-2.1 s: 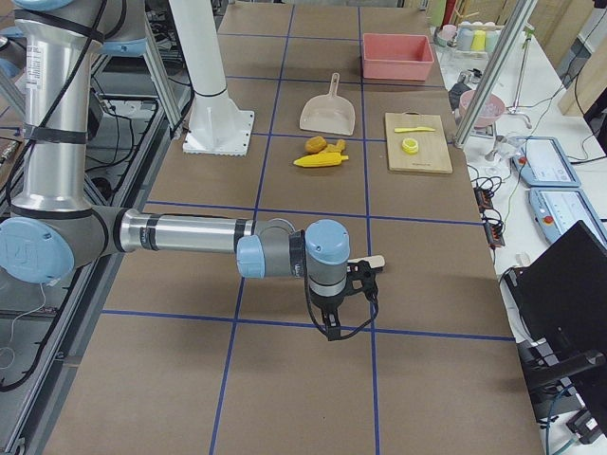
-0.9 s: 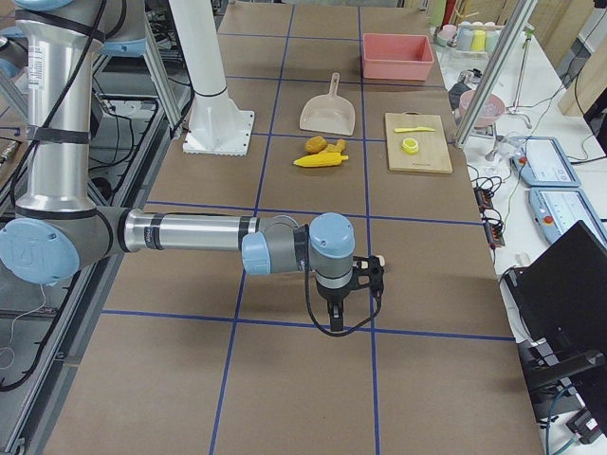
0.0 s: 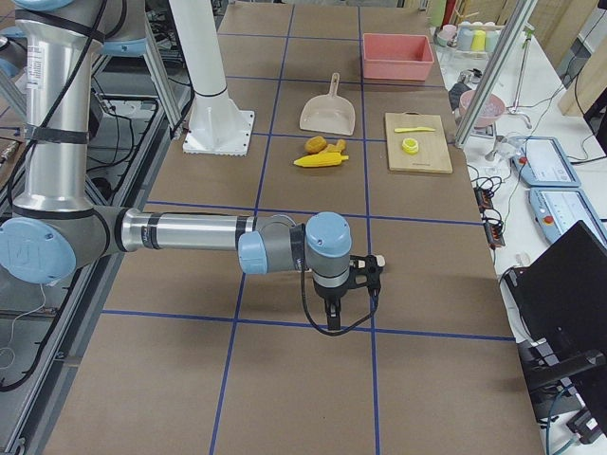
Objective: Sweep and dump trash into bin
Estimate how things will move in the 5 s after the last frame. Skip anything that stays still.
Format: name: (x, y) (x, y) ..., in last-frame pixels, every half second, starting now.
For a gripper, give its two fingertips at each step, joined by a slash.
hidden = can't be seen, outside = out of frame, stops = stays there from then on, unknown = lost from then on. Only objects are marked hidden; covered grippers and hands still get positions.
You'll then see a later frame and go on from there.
beige hand brush with black bristles: (344, 266) (344, 266) (344, 266) (344, 266) (344, 266) (344, 266) (344, 266) (344, 266) (344, 266) (344, 265) (344, 252)
robot's left gripper: (347, 1)/(340, 5) (357, 16)/(343, 20) (357, 36)/(339, 37) (354, 51)/(335, 50) (345, 58)/(325, 56) (344, 56)/(324, 54) (348, 65)/(328, 63) (345, 79)/(327, 78) (344, 91)/(326, 89) (343, 96)/(325, 94) (339, 102)/(321, 100)
robot's right gripper: (332, 291)/(334, 324) (331, 285)/(334, 318) (330, 262)/(333, 292) (320, 245)/(323, 273) (307, 254)/(308, 281) (306, 255)/(305, 282) (303, 254)/(305, 280) (300, 255)/(304, 279) (299, 263)/(303, 279) (302, 267)/(304, 278) (303, 260)/(305, 267)

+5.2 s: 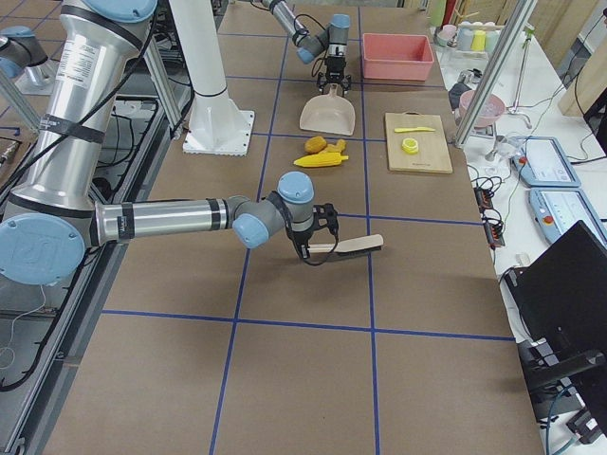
beige hand brush with black bristles: (344, 247) (330, 217) (316, 187) (303, 160) (301, 152) (298, 143) (297, 137) (299, 131) (300, 126) (311, 136) (322, 144)
yellow toy corn cob: (321, 160) (321, 160) (321, 160) (321, 158) (323, 151) (324, 144) (326, 139) (327, 136) (328, 134) (325, 133) (323, 133)
brown toy potato: (316, 144) (316, 144) (316, 144) (316, 143) (315, 137) (315, 131) (316, 123) (318, 115) (320, 106) stops
toy ginger root: (334, 148) (334, 148) (334, 148) (334, 147) (338, 142) (342, 138) (345, 135) stops
robot's right gripper: (301, 249)/(303, 256) (280, 199)/(281, 206) (269, 164)/(269, 170) (264, 150)/(263, 156) (257, 149)/(256, 154) (261, 136)/(260, 141) (262, 127)/(262, 132) (262, 118)/(262, 123) (263, 117)/(263, 122) (274, 129)/(274, 134) (285, 138)/(286, 143)

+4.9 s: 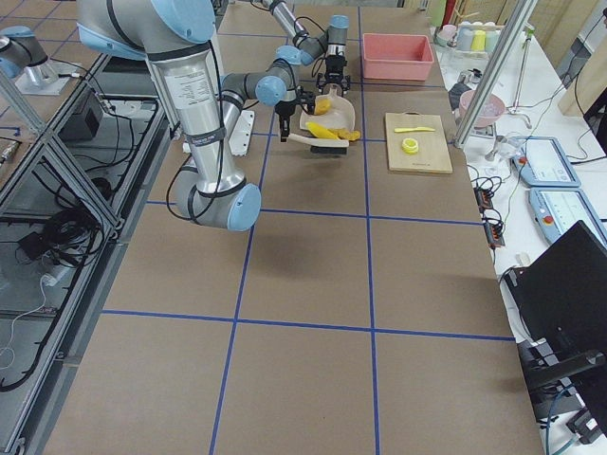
beige hand brush with black bristles: (320, 144) (328, 142) (336, 139) (342, 137) (336, 134) (330, 132) (323, 131) (308, 133) (294, 135) (294, 128) (300, 125)
yellow toy corn cob: (323, 133) (322, 135) (321, 137) (319, 139) (318, 137) (317, 134) (317, 132) (319, 131) (322, 129) (322, 122) (322, 118)
toy ginger root: (347, 134) (344, 132) (341, 131) (339, 129) (339, 126) (339, 124) (339, 122) (343, 125) stops
robot's right gripper: (283, 138)/(283, 142) (295, 137)/(296, 142) (304, 137)/(306, 141) (307, 136)/(309, 140) (297, 127)/(299, 131) (294, 123)/(296, 128) (288, 130)/(290, 134) (277, 133)/(278, 137) (260, 129)/(261, 134) (257, 121)/(258, 126) (265, 113)/(266, 117)

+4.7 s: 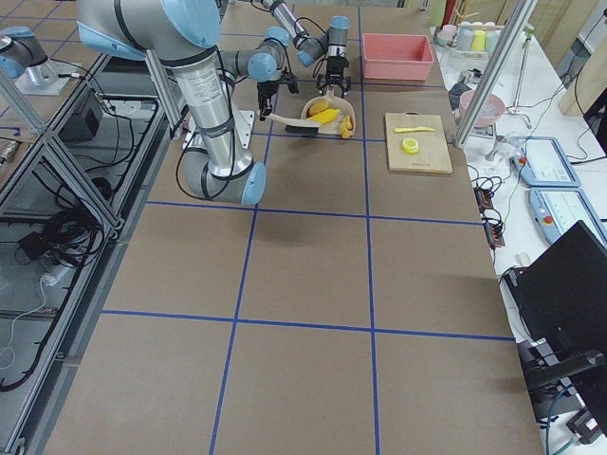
beige hand brush with black bristles: (294, 124) (304, 125) (315, 126) (324, 126) (326, 126) (328, 126) (330, 126) (332, 127) (337, 137) (348, 177) (348, 212)
robot's right gripper: (260, 117)/(261, 122) (269, 110)/(270, 115) (278, 109)/(279, 113) (289, 120)/(290, 125) (298, 127)/(300, 131) (296, 121)/(297, 125) (289, 113)/(290, 117) (293, 110)/(294, 115) (299, 125)/(301, 130) (306, 162)/(307, 168) (307, 219)/(307, 225)

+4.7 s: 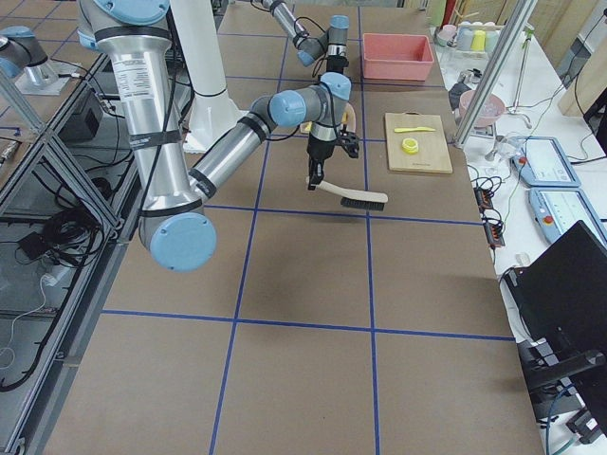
beige hand brush with black bristles: (353, 195) (344, 226) (336, 256) (329, 274) (325, 274) (323, 273) (322, 272) (320, 278) (317, 284) stops
beige dustpan: (330, 113) (332, 113) (333, 113) (334, 113) (334, 112) (335, 103) (338, 90) (351, 73) (365, 56) (373, 37) (378, 18)
yellow toy corn cob: hidden hidden hidden (333, 120) (333, 120) (334, 110) (336, 96) (348, 78) (361, 60) (370, 40) (376, 21)
brown toy potato: hidden hidden hidden (324, 111) (324, 110) (326, 101) (327, 89) (338, 72) (349, 55) (358, 37) (366, 20)
toy ginger root: (343, 120) (344, 123) (346, 125) (346, 126) (346, 125) (348, 115) (351, 101) (365, 82) (380, 64) (388, 43) (393, 21)
robot's left gripper: (337, 104)/(321, 103) (335, 105)/(323, 104) (332, 105)/(326, 105) (333, 105)/(326, 104) (333, 104)/(326, 104) (333, 102)/(326, 101) (339, 83)/(331, 83) (352, 63)/(345, 64) (352, 55)/(345, 55) (365, 30)/(359, 31) (359, 18)/(355, 20)
robot's right gripper: (310, 186)/(311, 191) (299, 240)/(298, 247) (284, 255)/(283, 263) (282, 262)/(281, 270) (279, 262)/(278, 270) (278, 262)/(278, 270) (277, 259)/(277, 267) (276, 265)/(275, 273) (274, 272)/(272, 280) (271, 276)/(270, 284) (271, 276)/(269, 284)

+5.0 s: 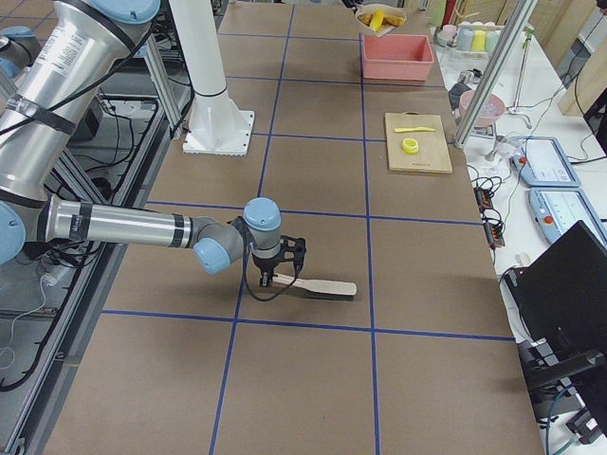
beige dustpan: (378, 17) (372, 19) (366, 20) (360, 21) (358, 18) (356, 15) (355, 16) (356, 29) (352, 44) (342, 62) (335, 78)
yellow toy corn cob: (377, 20) (378, 29) (379, 38) (379, 47) (378, 51) (377, 54) stops
brown toy potato: (366, 19) (370, 31) (373, 43) (377, 53) hidden hidden hidden hidden hidden hidden hidden
toy ginger root: (394, 20) (392, 32) (390, 45) (389, 56) stops
robot's left gripper: (359, 18)/(355, 20) (351, 20)/(348, 22) (340, 21)/(339, 20) (343, 16)/(343, 15) (340, 13)/(340, 11) (337, 7)/(336, 5) (339, 6)/(336, 3) (348, 18)/(342, 18) (344, 38)/(337, 38) (345, 52)/(338, 52) (337, 76)/(330, 75)
robot's right gripper: (271, 276)/(269, 284) (271, 273)/(269, 286) (272, 264)/(268, 290) (272, 263)/(269, 290) (280, 279)/(278, 309) (285, 297)/(282, 330) (286, 306)/(280, 341) (287, 307)/(281, 342) (287, 307)/(281, 341) (285, 310)/(277, 345) (284, 312)/(277, 347)

